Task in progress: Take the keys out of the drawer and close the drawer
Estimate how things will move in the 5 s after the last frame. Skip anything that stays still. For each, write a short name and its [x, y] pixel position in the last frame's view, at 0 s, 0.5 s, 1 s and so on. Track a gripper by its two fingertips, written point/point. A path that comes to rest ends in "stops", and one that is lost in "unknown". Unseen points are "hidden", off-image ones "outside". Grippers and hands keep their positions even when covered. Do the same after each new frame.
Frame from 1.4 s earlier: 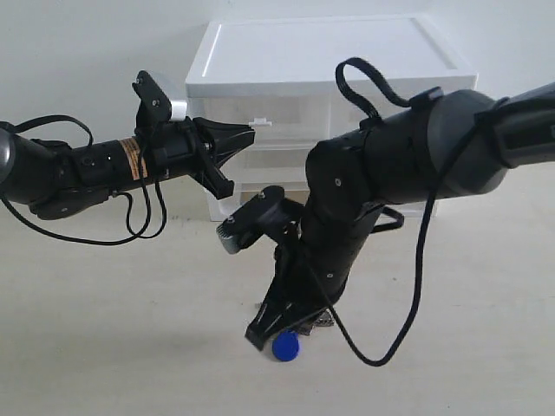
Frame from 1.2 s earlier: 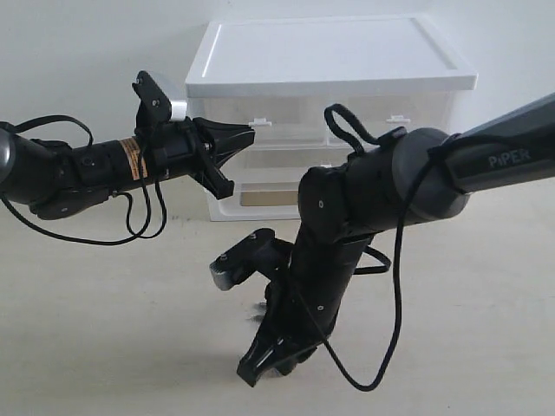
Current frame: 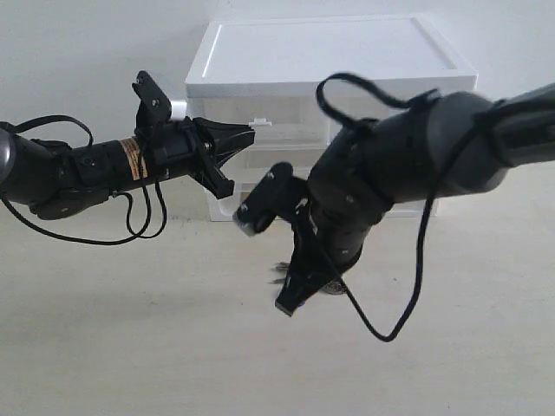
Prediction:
robot's left gripper: [254, 133]/[256, 135] [254, 142]/[255, 144] [230, 120]/[232, 122] [138, 101]/[141, 103] [20, 64]/[24, 67] outside outside outside outside stops
robot's right gripper: [314, 273]/[314, 273] [301, 179]/[301, 179] [343, 116]/[343, 116] outside outside stops

